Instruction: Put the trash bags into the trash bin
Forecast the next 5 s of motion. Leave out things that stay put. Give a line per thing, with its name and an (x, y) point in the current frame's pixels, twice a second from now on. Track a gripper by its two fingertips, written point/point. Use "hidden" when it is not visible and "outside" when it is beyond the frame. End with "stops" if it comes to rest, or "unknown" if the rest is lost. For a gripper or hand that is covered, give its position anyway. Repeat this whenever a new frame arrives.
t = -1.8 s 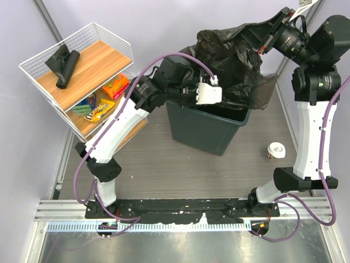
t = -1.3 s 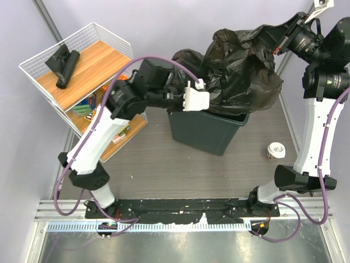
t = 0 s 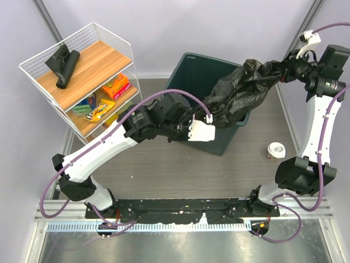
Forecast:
unfolded black trash bag: (240, 92) (240, 91) (241, 91) (242, 90) (242, 90) (242, 90) (241, 95) (239, 100) (239, 104) (239, 108) (240, 107)
robot's left gripper: (188, 133)/(188, 133) (183, 137)/(183, 137) (190, 136)/(189, 138) (200, 135)/(200, 135) (200, 135)/(200, 135) (200, 136)/(200, 136) (194, 143)/(194, 143) (189, 146)/(189, 146) (194, 154)/(194, 154) (196, 157)/(196, 157) (187, 135)/(187, 140)
robot's right gripper: (270, 69)/(270, 69) (278, 67)/(278, 67) (274, 70)/(286, 67) (278, 65)/(294, 60) (271, 67)/(287, 61) (269, 86)/(272, 86) (273, 96)/(273, 96) (273, 106)/(273, 106) (273, 106)/(273, 106) (274, 106)/(274, 106) (276, 101)/(276, 101)

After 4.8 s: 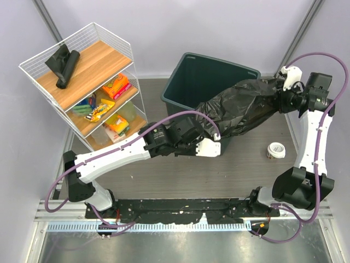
unfolded black trash bag: (239, 107) (241, 108) (243, 108) (244, 107) (245, 106) (238, 112) (233, 112) (231, 111) (232, 110) (237, 109) (241, 107)
robot's left gripper: (188, 145)/(188, 146) (187, 127)/(188, 142) (196, 126)/(199, 148) (212, 132)/(214, 155) (216, 133)/(216, 134) (216, 120)/(216, 120) (195, 101)/(196, 102) (193, 99)/(193, 100) (186, 95)/(186, 95) (175, 87)/(175, 87) (194, 88)/(205, 109)
robot's right gripper: (275, 105)/(275, 105) (271, 100)/(277, 98) (270, 102)/(280, 98) (270, 103)/(280, 98) (270, 103)/(280, 99) (271, 100)/(282, 96) (267, 93)/(280, 85) (263, 95)/(276, 84) (262, 80)/(263, 80) (251, 61)/(251, 61) (249, 58)/(249, 58)

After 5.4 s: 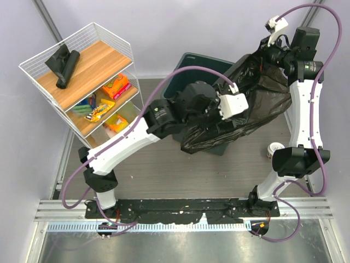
unfolded black trash bag: (244, 106) (243, 104) (242, 103) (240, 105) (240, 105) (240, 105) (240, 104) (228, 93) (216, 83) (209, 79) (208, 80)
robot's left gripper: (215, 101)/(223, 124) (215, 98)/(223, 117) (214, 94)/(222, 111) (216, 92)/(226, 114) (214, 89)/(223, 108) (214, 94)/(221, 110) (208, 91)/(208, 92) (179, 76)/(179, 76) (163, 66)/(163, 66) (153, 65)/(153, 65) (152, 70)/(153, 70)
robot's right gripper: (248, 58)/(248, 58) (249, 60)/(249, 59) (249, 62)/(249, 62) (249, 63)/(249, 63) (250, 63)/(250, 63) (250, 63)/(250, 63) (251, 62)/(251, 62) (242, 55)/(242, 55) (229, 49)/(229, 49) (213, 50)/(213, 50) (214, 51)/(214, 51)

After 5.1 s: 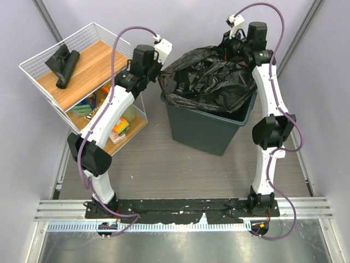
unfolded black trash bag: (208, 81) (208, 81) (209, 81) (210, 81) (207, 80) (202, 77) (202, 78) (203, 80) (207, 80) stops
robot's left gripper: (151, 68)/(152, 68) (148, 47)/(166, 57) (161, 59)/(176, 67) (170, 72)/(170, 72) (168, 73)/(168, 73) (165, 70)/(166, 70) (164, 69)/(164, 69) (162, 73)/(166, 76) (155, 70)/(168, 79) (154, 69)/(167, 80) (153, 68)/(167, 80)
robot's right gripper: (214, 51)/(214, 51) (213, 49)/(213, 49) (214, 48)/(214, 48) (215, 48)/(215, 48) (210, 49)/(210, 49) (210, 47)/(211, 47) (210, 48)/(210, 47) (209, 51)/(216, 45) (215, 40)/(227, 32) (226, 57)/(242, 47) (244, 66)/(262, 58)

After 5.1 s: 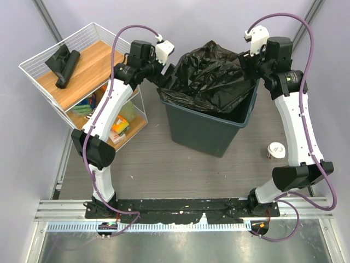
unfolded black trash bag: (208, 78) (209, 78) (211, 77) (213, 77) (215, 76) (216, 76) (217, 75) (215, 75) (211, 78) stops
robot's left gripper: (153, 68)/(167, 80) (152, 67)/(167, 79) (149, 56)/(166, 70) (158, 61)/(172, 79) (174, 77)/(182, 96) (183, 91)/(185, 99) (187, 102)/(187, 102) (185, 108)/(185, 108) (185, 119)/(185, 119) (186, 126)/(186, 126) (185, 136)/(185, 136)
robot's right gripper: (245, 69)/(262, 62) (255, 68)/(255, 67) (261, 64)/(261, 64) (264, 65)/(265, 65) (265, 65)/(265, 65) (267, 65)/(267, 65) (268, 66)/(268, 66) (266, 70)/(266, 70) (264, 75)/(264, 75) (263, 80)/(263, 80) (260, 84)/(260, 84)

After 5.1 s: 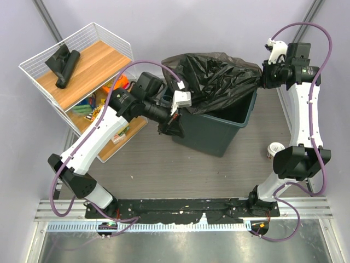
unfolded black trash bag: (212, 81) (212, 81) (213, 81) (215, 81) (216, 81) (217, 82) (219, 85) (222, 88) (223, 89) (224, 90) (226, 90)
robot's left gripper: (185, 136)/(185, 136) (185, 120)/(185, 133) (203, 100)/(206, 124) (212, 102)/(216, 114) (214, 114)/(214, 114) (216, 116)/(216, 116) (221, 136)/(221, 137) (225, 142)/(225, 142) (227, 149)/(227, 149) (230, 149)/(230, 150) (234, 153)/(234, 153)

